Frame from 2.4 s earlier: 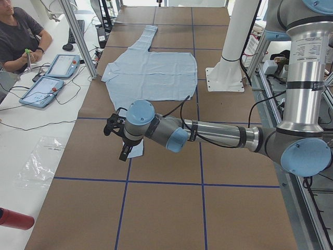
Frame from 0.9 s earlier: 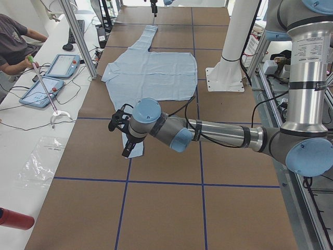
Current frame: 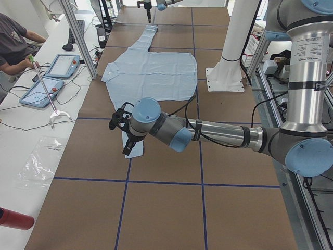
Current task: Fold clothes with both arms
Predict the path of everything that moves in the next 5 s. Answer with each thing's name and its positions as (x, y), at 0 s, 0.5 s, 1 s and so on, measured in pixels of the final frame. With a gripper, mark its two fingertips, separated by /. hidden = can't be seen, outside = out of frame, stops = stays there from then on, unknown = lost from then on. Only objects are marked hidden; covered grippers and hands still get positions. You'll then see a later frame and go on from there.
robot's right gripper: (149, 25)/(148, 21) (149, 27)/(149, 23) (151, 28)/(151, 24) (151, 29)/(151, 26) (150, 28)/(150, 26) (149, 27)/(149, 27) (146, 27)/(146, 27) (143, 40)/(143, 40) (136, 56)/(136, 56) (135, 67)/(135, 67) (135, 74)/(137, 73)

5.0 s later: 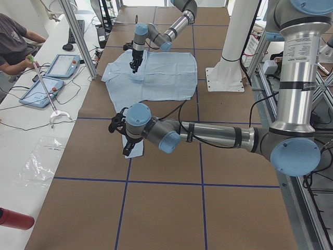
robot's left gripper: (129, 152)/(137, 136) (131, 157)/(136, 143) (127, 157)/(132, 144) (127, 156)/(131, 146) (129, 153)/(130, 149) (128, 138)/(129, 138) (132, 99)/(132, 99) (140, 68)/(140, 68) (146, 58)/(144, 54) (153, 53)/(149, 43) (159, 62)/(156, 50)
robot's right gripper: (135, 74)/(137, 73) (133, 75)/(140, 71) (134, 72)/(141, 69) (135, 72)/(142, 69) (135, 72)/(142, 69) (136, 70)/(142, 67) (139, 53)/(144, 50) (142, 44)/(146, 42) (144, 43)/(148, 40) (148, 42)/(153, 40) (167, 43)/(172, 41)

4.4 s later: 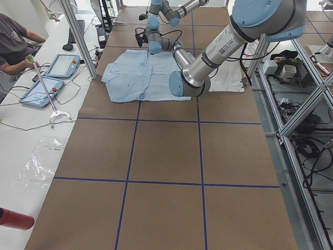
robot's left gripper: (151, 54)/(148, 43) (159, 60)/(156, 48) (157, 65)/(155, 52) (156, 64)/(155, 51) (157, 64)/(155, 52) (157, 65)/(155, 52) (157, 65)/(155, 52) (162, 72)/(160, 59) (182, 91)/(179, 81) (190, 100)/(187, 92) (191, 100)/(189, 93)
robot's right gripper: (146, 42)/(150, 40) (164, 43)/(169, 41) (181, 45)/(186, 43) (186, 52)/(191, 49) (186, 56)/(190, 53) (186, 55)/(190, 52) (187, 54)/(188, 53) (188, 52)/(188, 52) stops

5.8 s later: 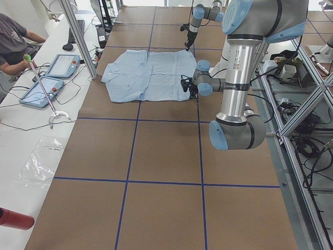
light blue long-sleeved shirt: (150, 77) (151, 75) (152, 74) (153, 72) (148, 73) (143, 75) stops
robot's left gripper: (191, 98)/(190, 98) (190, 93)/(190, 93) (196, 78)/(196, 78) (190, 63)/(190, 63) (164, 64)/(164, 64) (145, 72)/(145, 72) (133, 85)/(133, 85) (128, 94)/(128, 94) (127, 98)/(127, 97) (126, 100)/(125, 93) (126, 99)/(125, 92)
robot's right gripper: (187, 51)/(187, 51) (187, 51)/(187, 51) (194, 44)/(194, 44) (189, 34)/(189, 34) (168, 34)/(168, 34) (151, 39)/(151, 39) (139, 45)/(139, 45) (133, 48)/(133, 48) (132, 50)/(133, 50) (137, 50)/(143, 48) (147, 52)/(154, 50)

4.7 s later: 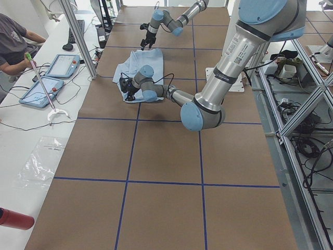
light blue long-sleeved shirt: (141, 76) (141, 76) (141, 76) (143, 75) (153, 72) (163, 69) (171, 68) (175, 68) stops
robot's left gripper: (126, 100)/(125, 93) (126, 99)/(125, 92) (126, 99)/(125, 92) (127, 98)/(125, 91) (128, 95)/(126, 87) (135, 87)/(134, 80) (149, 84)/(147, 76) (163, 86)/(159, 77) (166, 89)/(162, 80) (169, 91)/(165, 83) (168, 93)/(165, 86)
robot's right gripper: (142, 51)/(149, 48) (149, 52)/(155, 50) (153, 52)/(155, 51) (165, 47)/(165, 47) (179, 46)/(179, 46) (206, 50)/(206, 50) (209, 46)/(212, 44) (181, 40)/(188, 37) (173, 39)/(179, 37) stops

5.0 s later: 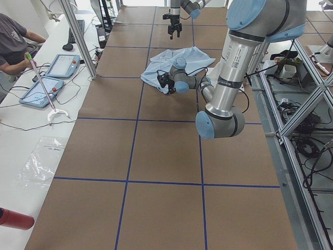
light blue long-sleeved shirt: (175, 68) (171, 70) (168, 73) (161, 76) (155, 80) stops
robot's left gripper: (168, 93)/(165, 86) (164, 92)/(163, 89) (141, 90)/(141, 90) (118, 89)/(118, 88) (124, 88)/(124, 82) (133, 92)/(132, 79) (133, 93)/(133, 81) (134, 94)/(133, 82) (134, 94)/(133, 82) (134, 93)/(133, 81) (134, 91)/(134, 79)
robot's right gripper: (172, 40)/(179, 38) (171, 41)/(178, 39) (171, 41)/(178, 39) (170, 42)/(177, 40) (169, 55)/(174, 53) (176, 66)/(179, 60) (182, 72)/(180, 65) (182, 75)/(179, 67) (181, 71)/(177, 63) (183, 60)/(179, 52) (181, 59)/(179, 52)

